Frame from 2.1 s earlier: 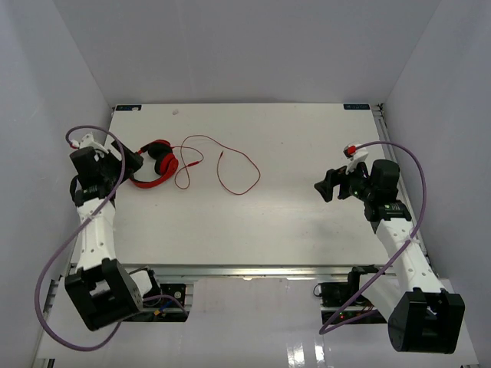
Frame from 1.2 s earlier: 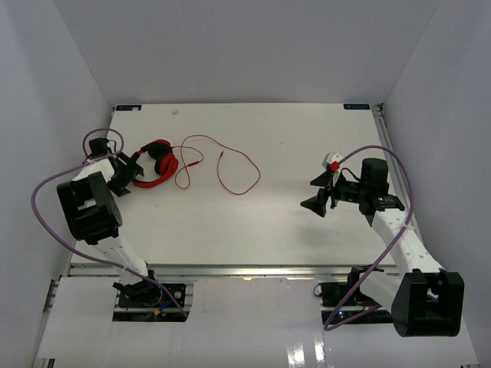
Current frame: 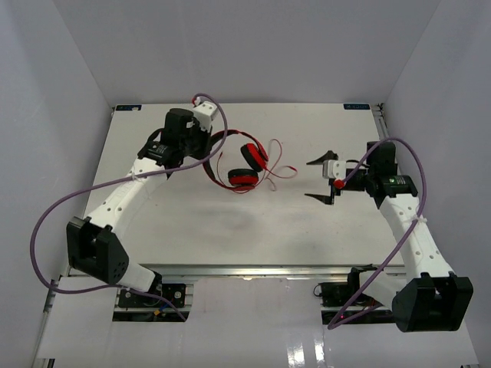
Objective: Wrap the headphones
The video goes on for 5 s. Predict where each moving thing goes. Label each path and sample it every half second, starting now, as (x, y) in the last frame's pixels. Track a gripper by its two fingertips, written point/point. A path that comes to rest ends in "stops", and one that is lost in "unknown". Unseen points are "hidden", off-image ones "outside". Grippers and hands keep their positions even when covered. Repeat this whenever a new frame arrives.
red and black headphones: (236, 160) (250, 166) (250, 133) (248, 114) (247, 96) (237, 76) (225, 58) (217, 66) (232, 111) (243, 166) (267, 195)
red headphone cable: (261, 168) (276, 215) (281, 202) (282, 196) (282, 188) (283, 171) (282, 155) (274, 149) (281, 168) (295, 185) (288, 175)
robot's left gripper: (208, 147)/(208, 147) (224, 147)/(225, 148) (218, 123)/(219, 123) (218, 106)/(219, 106) (216, 92)/(216, 92) (217, 81)/(218, 81) (195, 74)/(196, 74) (176, 79)/(177, 79) (196, 115)/(197, 115) (216, 151)/(217, 151) (246, 175)/(246, 175)
robot's right gripper: (304, 193)/(306, 165) (297, 182)/(297, 153) (278, 206)/(279, 181) (275, 213)/(275, 188) (271, 201)/(270, 176) (256, 214)/(249, 191) (257, 205)/(257, 205) (265, 180)/(265, 180) (320, 162)/(320, 162) (316, 126)/(316, 126) (292, 120)/(293, 119)

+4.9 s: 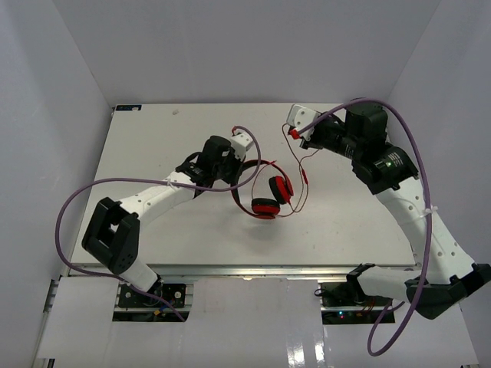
red and black headphones: (262, 189) (283, 217) (277, 228) (276, 225) (280, 192) (288, 122) (281, 84) (270, 76) (262, 108) (272, 182) (278, 185)
red headphone cable: (288, 173) (289, 182) (298, 180) (295, 181) (291, 177) (286, 169) (276, 148) (275, 143) (278, 159) (282, 182) (285, 179)
robot's left gripper: (241, 172)/(241, 172) (268, 192)/(269, 193) (262, 202)/(262, 203) (261, 198)/(261, 198) (263, 159)/(264, 160) (257, 109)/(258, 109) (245, 80)/(245, 80) (222, 72)/(223, 71) (223, 106)/(224, 106) (249, 167)/(249, 167) (258, 162)/(258, 163)
robot's right gripper: (294, 121)/(294, 120) (287, 117)/(287, 117) (307, 113)/(307, 113) (311, 128)/(311, 128) (298, 154)/(298, 154) (276, 159)/(276, 159) (262, 174)/(262, 174) (266, 186)/(265, 185) (278, 153)/(278, 153) (301, 148)/(301, 147) (304, 151)/(304, 150)

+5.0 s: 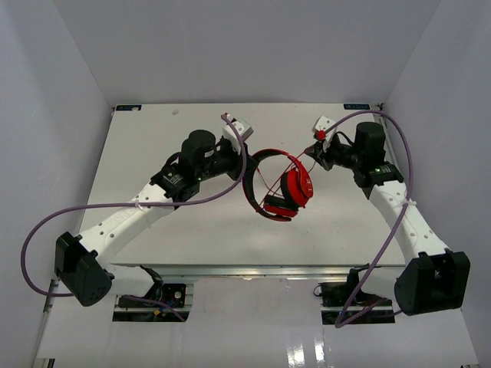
red and black headphones: (278, 185) (299, 141) (289, 99) (290, 93) (292, 97) (291, 99) (277, 93) (252, 78) (257, 105) (274, 178) (280, 185)
red headphone cable: (285, 179) (284, 148) (283, 131) (295, 125) (286, 125) (289, 125) (279, 118) (257, 106) (258, 121) (272, 179) (281, 180)
robot's left gripper: (258, 162)/(258, 163) (271, 112)/(272, 112) (259, 82)/(259, 82) (260, 82)/(261, 82) (263, 84)/(264, 84) (260, 85)/(261, 85) (260, 86)/(261, 86) (217, 81)/(218, 80) (222, 111)/(223, 111) (250, 168)/(251, 168) (261, 168)/(262, 169)
robot's right gripper: (304, 151)/(304, 150) (264, 176)/(264, 173) (256, 180)/(255, 178) (257, 176)/(263, 164) (275, 144)/(293, 139) (301, 188)/(306, 161) (280, 194)/(279, 183) (269, 191)/(269, 191) (282, 177)/(283, 176) (308, 144)/(308, 144) (297, 158)/(297, 157)

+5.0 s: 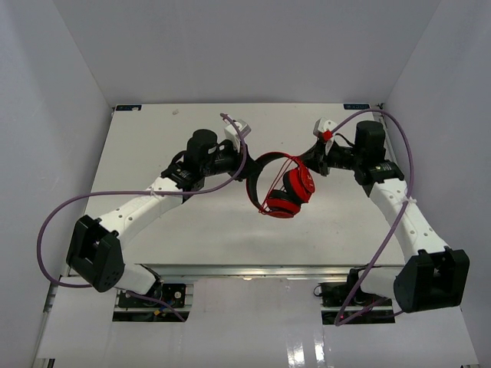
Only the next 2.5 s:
red and black headphones: (280, 185) (290, 153) (271, 117) (264, 136) (270, 166) (273, 176)
red headphone cable: (282, 180) (283, 159) (272, 127) (265, 140) (273, 169) (281, 186)
robot's left gripper: (262, 168)/(262, 168) (271, 135)/(272, 135) (245, 116)/(245, 115) (235, 147)/(235, 147) (235, 181)/(236, 181) (236, 181)/(258, 181)
robot's right gripper: (295, 160)/(295, 159) (279, 173)/(279, 170) (274, 176)/(274, 176) (274, 181)/(274, 181) (281, 201)/(281, 200) (284, 212)/(292, 197)

